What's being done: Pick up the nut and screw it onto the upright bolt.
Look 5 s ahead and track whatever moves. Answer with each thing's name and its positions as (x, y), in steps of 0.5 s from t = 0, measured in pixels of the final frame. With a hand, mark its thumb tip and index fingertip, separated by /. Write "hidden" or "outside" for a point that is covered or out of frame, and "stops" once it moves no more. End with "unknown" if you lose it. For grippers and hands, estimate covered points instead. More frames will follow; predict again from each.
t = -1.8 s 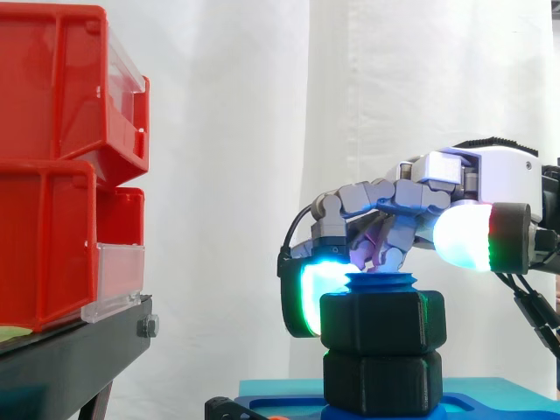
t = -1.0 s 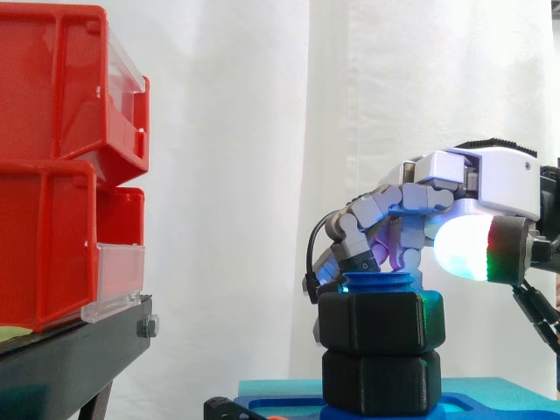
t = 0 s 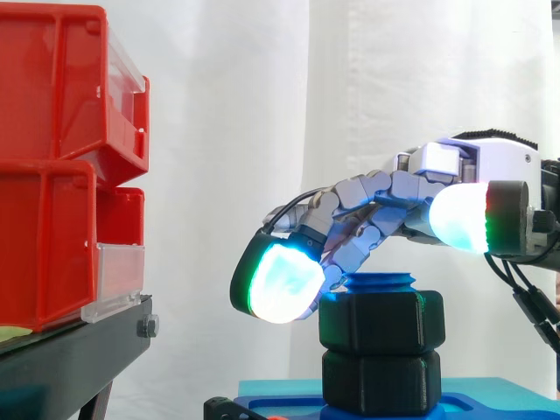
robot hand with glowing fingertips: (434, 216)/(277, 318) (439, 231)/(296, 339) (438, 234)/(316, 340) (437, 248)/(327, 344) (430, 255)/(344, 350) (431, 249)/(362, 339) (427, 236)/(297, 316) (426, 219)/(275, 318) (434, 232)/(291, 328) (443, 245)/(308, 338) (441, 252)/(316, 342)

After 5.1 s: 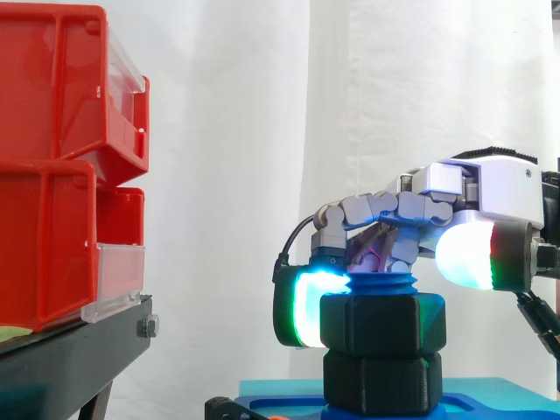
robot hand with glowing fingertips: (440, 253)/(318, 343) (448, 276)/(334, 370) (450, 276)/(361, 362) (445, 269)/(347, 367) (478, 252)/(375, 345) (519, 233)/(415, 316) (550, 163)/(454, 227) (558, 207)/(517, 254) (558, 268)/(545, 302) (558, 258)/(538, 281) (558, 256)/(539, 279)

